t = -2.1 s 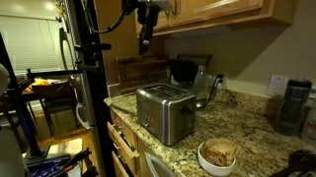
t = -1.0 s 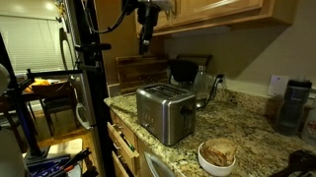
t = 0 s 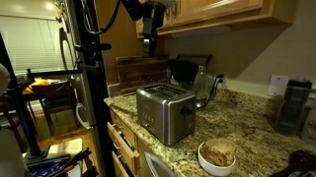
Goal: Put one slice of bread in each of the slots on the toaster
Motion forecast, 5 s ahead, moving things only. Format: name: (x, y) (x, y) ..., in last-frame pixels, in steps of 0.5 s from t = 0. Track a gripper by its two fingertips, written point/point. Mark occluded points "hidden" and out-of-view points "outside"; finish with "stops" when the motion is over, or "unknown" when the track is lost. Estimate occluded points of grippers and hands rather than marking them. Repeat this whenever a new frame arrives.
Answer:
black two-finger gripper: (147, 56)/(152, 56) (142, 57)/(156, 62) (146, 58)/(163, 66) (161, 61)/(181, 70) (180, 77)/(200, 84) (193, 91)/(212, 96) (200, 106)/(216, 106) (200, 117)/(214, 114) (199, 123)/(213, 120) (199, 128)/(214, 124) (201, 132)/(216, 128)

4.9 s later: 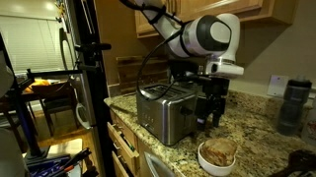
black two-finger gripper: (200, 131)/(215, 127) (202, 135)/(216, 131) (204, 136)/(218, 132) (206, 139)/(220, 135) (209, 140)/(223, 135) (211, 140)/(224, 134) (213, 142)/(225, 136) (215, 144)/(225, 139) (216, 148)/(222, 143) (221, 146)/(226, 142) (226, 144)/(229, 141)

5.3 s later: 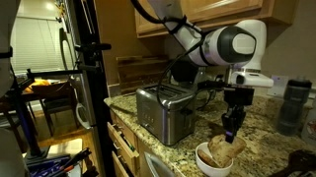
large bread slice: (226, 150) (227, 133) (228, 116) (222, 94) (202, 75) (188, 72) (180, 75) (174, 78) (173, 82) (172, 85) (170, 97)
black two-finger gripper: (229, 143)/(232, 140) (229, 125)/(232, 122) (230, 108)/(232, 105) (223, 85)/(225, 83) (202, 67)/(205, 65) (188, 64)/(191, 63) (180, 68)/(183, 66) (175, 72)/(177, 71) (173, 76)/(175, 74) (171, 80)/(174, 78) (169, 82)/(179, 79)

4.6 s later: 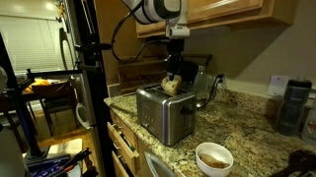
large bread slice: (171, 86) (170, 98) stops
black two-finger gripper: (170, 81)/(173, 79) (168, 83)/(180, 79) (169, 83)/(182, 80) (170, 84)/(185, 82) (171, 86)/(187, 84) (174, 88)/(191, 86) (183, 95)/(199, 91) (193, 103)/(208, 98) (198, 125)/(209, 117) (196, 123)/(207, 115) (190, 128)/(200, 120)

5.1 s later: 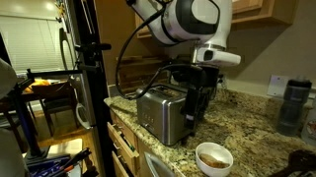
small rounded bread slice: (214, 162) (214, 162) (214, 162) (214, 162) (214, 162) (214, 162) (214, 162) (214, 160) (214, 159) (216, 156) (218, 155)
black two-finger gripper: (189, 128)/(199, 120) (192, 138)/(203, 129) (199, 152)/(210, 140) (205, 160)/(215, 148) (210, 169)/(218, 156) (211, 175)/(219, 163) (213, 175)/(220, 165) (216, 173)/(222, 165) (220, 171)/(223, 164) (226, 168)/(228, 163) (230, 164)/(232, 160)

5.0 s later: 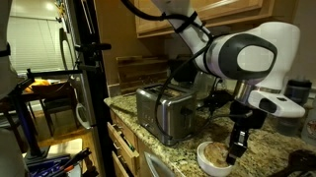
small rounded bread slice: (218, 155) (219, 153) (221, 151) (223, 147) (226, 131) (224, 112) (213, 93) (199, 80) (190, 79) (183, 77) (176, 79)
black two-finger gripper: (230, 164)/(232, 160) (231, 161)/(233, 157) (233, 158)/(235, 154) (236, 153)/(238, 149) (240, 135)/(241, 131) (237, 113)/(238, 110) (224, 90)/(226, 88) (207, 75)/(209, 73) (197, 75)/(199, 73) (189, 74)/(191, 73) (182, 75)/(184, 74)

